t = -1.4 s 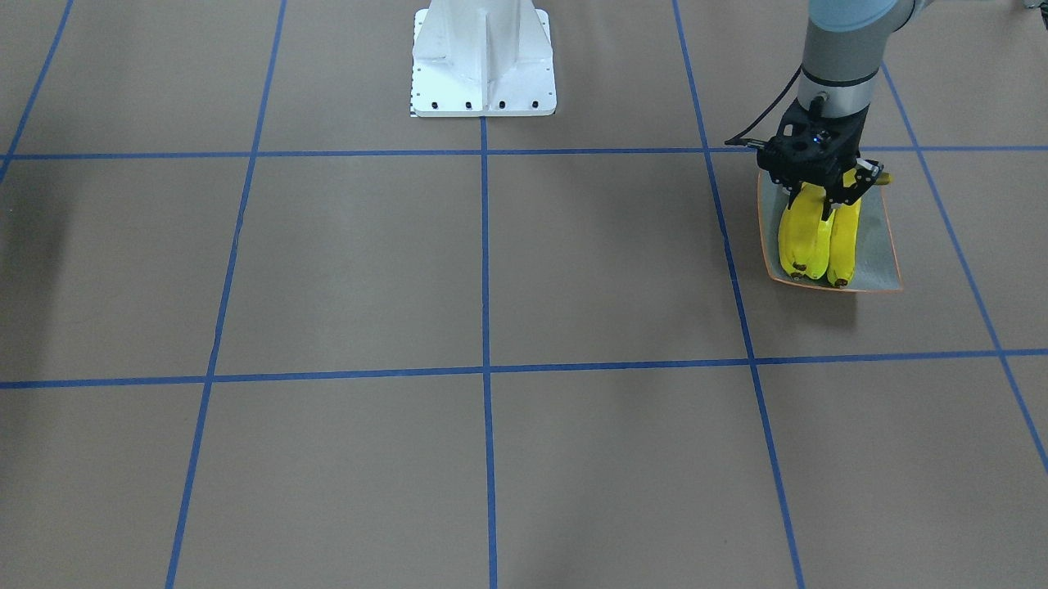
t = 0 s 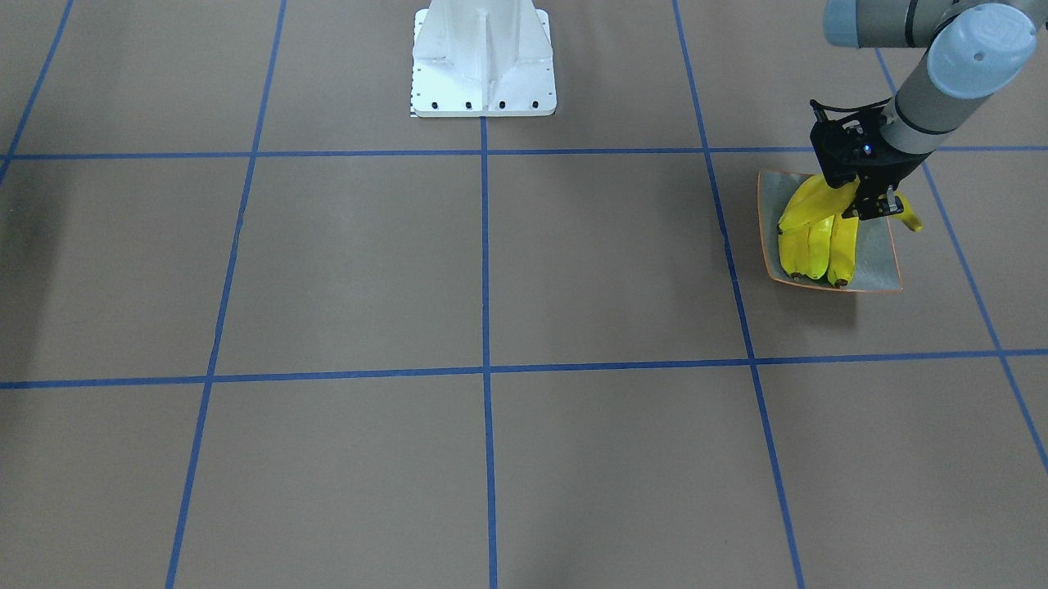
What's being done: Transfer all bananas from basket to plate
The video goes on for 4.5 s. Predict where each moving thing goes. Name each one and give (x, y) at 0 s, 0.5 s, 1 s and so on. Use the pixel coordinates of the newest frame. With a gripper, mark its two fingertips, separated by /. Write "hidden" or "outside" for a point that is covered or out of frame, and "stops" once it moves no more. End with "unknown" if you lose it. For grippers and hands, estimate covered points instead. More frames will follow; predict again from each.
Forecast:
yellow banana: (840, 198) (833, 215) stops
robot's left gripper: (847, 216)/(838, 192) (840, 222)/(834, 196) (849, 230)/(839, 179) (918, 231)/(869, 188) outside/(993, 199) outside outside outside stops

